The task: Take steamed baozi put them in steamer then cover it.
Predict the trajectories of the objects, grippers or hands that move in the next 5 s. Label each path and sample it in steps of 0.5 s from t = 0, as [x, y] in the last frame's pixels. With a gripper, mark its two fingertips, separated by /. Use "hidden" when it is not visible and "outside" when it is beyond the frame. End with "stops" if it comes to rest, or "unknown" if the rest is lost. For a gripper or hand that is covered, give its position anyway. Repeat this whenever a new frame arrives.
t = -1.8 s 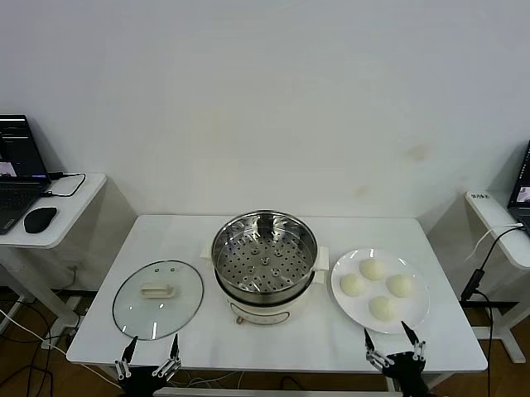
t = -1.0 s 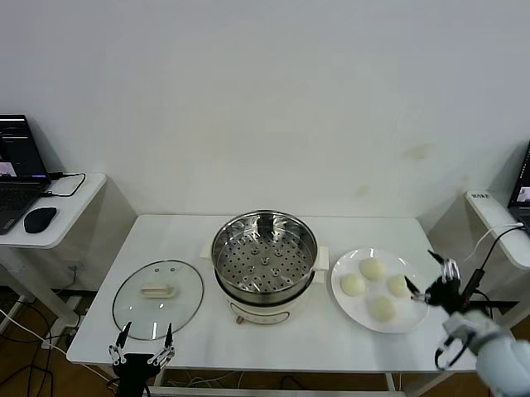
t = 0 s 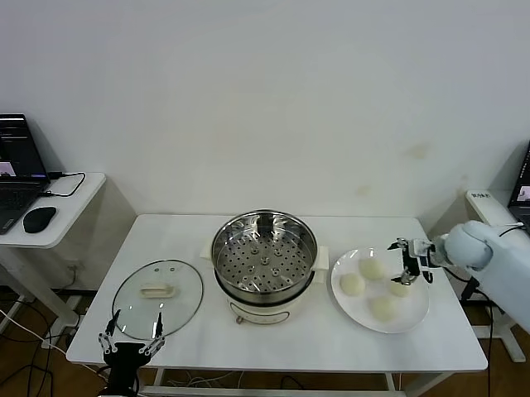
white baozi: [373, 269] [373, 269] [373, 269] [373, 269] [374, 263] [367, 236] [328, 206] [283, 210] [261, 227] [260, 235] [260, 235]
robot's left gripper: [119, 310]/[159, 313] [110, 309]/[151, 312] [104, 310]/[146, 312] [103, 310]/[145, 312] [101, 309]/[143, 311] [108, 303]/[149, 306] [108, 300]/[149, 303] [100, 295]/[142, 297] [98, 295]/[140, 297] [97, 295]/[139, 296] [94, 293]/[136, 295]
robot's right gripper: [389, 252]/[392, 281] [378, 251]/[383, 277] [376, 255]/[381, 279] [373, 260]/[378, 279] [376, 256]/[380, 274] [370, 218]/[375, 238] [316, 186]/[323, 207] [263, 205]/[278, 223] [254, 224]/[272, 236] [252, 224]/[278, 237] [283, 199]/[303, 224]

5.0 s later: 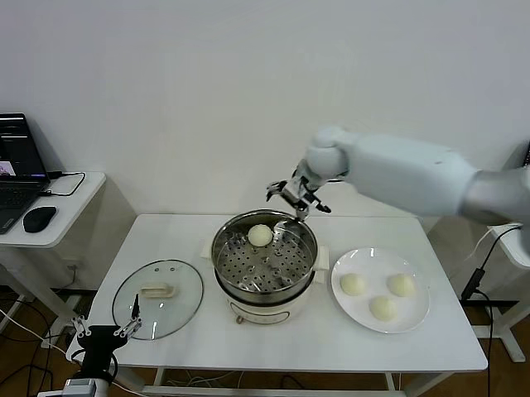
white baozi: [353, 285] [353, 285] [353, 285] [353, 285] [353, 282] [355, 271] [357, 260] [344, 239] [295, 222] [253, 234] [244, 245]
robot's left gripper: [94, 293]/[136, 295] [96, 293]/[139, 295] [90, 293]/[134, 294] [84, 293]/[128, 294] [84, 294]/[127, 295] [85, 294]/[128, 295] [86, 291]/[129, 292] [92, 286]/[135, 288] [84, 284]/[128, 285] stops
robot's right gripper: [283, 199]/[303, 224] [354, 227]/[365, 257] [372, 254]/[382, 283] [362, 265]/[370, 293] [354, 272]/[361, 298] [353, 276]/[357, 294] [360, 264]/[363, 279] [346, 218]/[349, 235] [283, 212]/[284, 230] [245, 235]/[244, 252] [240, 245]/[239, 264]

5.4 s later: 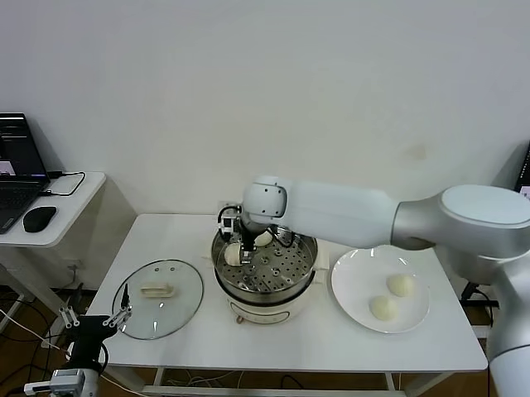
white baozi: [383, 308] [383, 308] [383, 308] [383, 308] [383, 308] [383, 308] [383, 306] [380, 285] [353, 243] [302, 233] [267, 253]
robot's left gripper: [81, 283]/[125, 284] [90, 282]/[134, 284] [94, 285]/[137, 288] [91, 290]/[135, 292] [88, 293]/[131, 295] [87, 293]/[131, 295] [87, 293]/[130, 295] [89, 289]/[132, 291] [89, 286]/[133, 288] [81, 289]/[126, 289] [77, 288]/[122, 288]
robot's right gripper: [246, 230]/[246, 259] [300, 225]/[306, 256] [369, 253]/[378, 285] [387, 280]/[397, 311] [387, 289]/[396, 319] [384, 294]/[391, 323] [381, 296]/[387, 318] [384, 276]/[389, 298] [356, 226]/[362, 249] [291, 219]/[301, 242] [257, 249]/[275, 267]

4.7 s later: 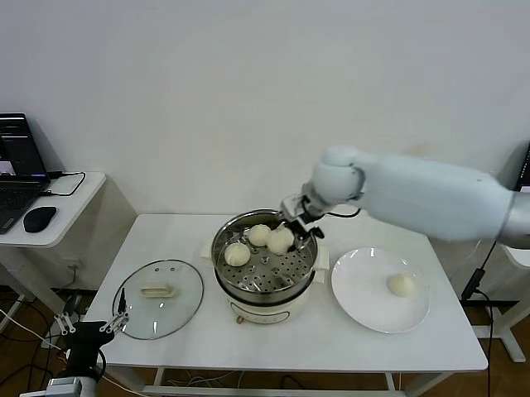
white baozi: [280, 240] [259, 262] [258, 269] [258, 276] stops
white baozi: [401, 285] [401, 285] [401, 285] [401, 285] [401, 285] [401, 285] [401, 285] [401, 285] [401, 285] [400, 283] [404, 265]
robot's left gripper: [77, 289]/[122, 289] [77, 289]/[122, 288] [77, 290]/[122, 289] [78, 289]/[123, 288] [79, 285]/[124, 286] [87, 284]/[131, 286] [84, 290]/[128, 291] [82, 293]/[126, 294] [81, 293]/[125, 294] [80, 293]/[124, 294] [81, 289]/[126, 290]
robot's right gripper: [274, 233]/[287, 254] [250, 257]/[271, 272] [249, 271]/[275, 282] [249, 258]/[280, 270] [290, 226]/[313, 251] [369, 241]/[382, 271] [404, 268]/[415, 297] [403, 274]/[412, 301] [400, 274]/[407, 300] [402, 276]/[406, 294] [408, 263]/[412, 282]

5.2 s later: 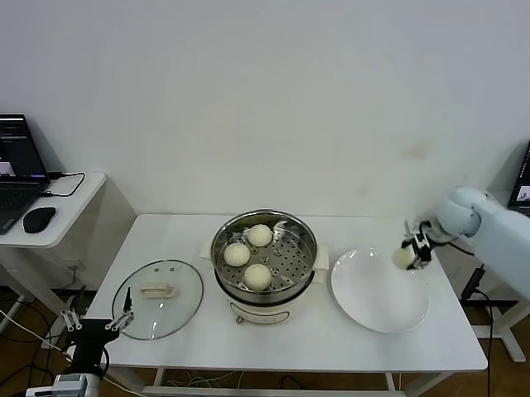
white baozi: [405, 257] [349, 235] [300, 221] [282, 239] [282, 249] stops
robot's left gripper: [84, 286]/[128, 288] [83, 285]/[128, 286] [78, 286]/[123, 286] [77, 286]/[122, 286] [77, 286]/[122, 286] [79, 284]/[124, 285] [86, 285]/[131, 286] [97, 288]/[140, 290] [105, 281]/[145, 290] [139, 278]/[154, 299] [148, 277]/[151, 298]
robot's right gripper: [404, 249]/[408, 268] [358, 212]/[363, 233] [298, 210]/[300, 232] [287, 233]/[287, 254] [287, 238]/[287, 262] [293, 218]/[290, 247] [320, 201]/[305, 229] [365, 194]/[337, 213] [427, 239]/[394, 244] [470, 298]/[433, 295] [488, 325]/[448, 319]

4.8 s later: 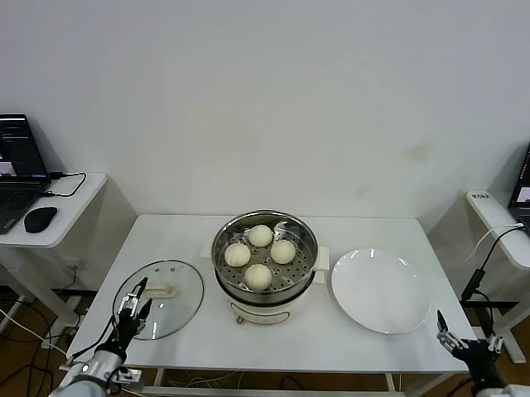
glass lid with cream handle: [158, 299] [158, 299] [158, 299] [159, 296] [156, 292] [147, 287] [132, 267] [150, 246] [198, 241] [235, 243] [255, 247]
robot's left gripper: [148, 279]/[153, 300] [150, 272]/[151, 293] [153, 264]/[154, 284] [152, 262]/[155, 279] [156, 268]/[157, 273] [150, 265]/[151, 267] [122, 241]/[123, 243] [127, 207]/[129, 210] [190, 206]/[191, 208] [230, 208]/[230, 211] [253, 211]/[253, 214]
robot's right gripper: [483, 317]/[445, 311] [489, 333]/[449, 326] [492, 341]/[451, 333] [489, 343]/[449, 335] [486, 343]/[447, 335] [481, 341]/[442, 334] [467, 335]/[428, 332] [455, 331]/[417, 329] [438, 327]/[401, 326] [428, 328]/[392, 329] [424, 330]/[388, 333]

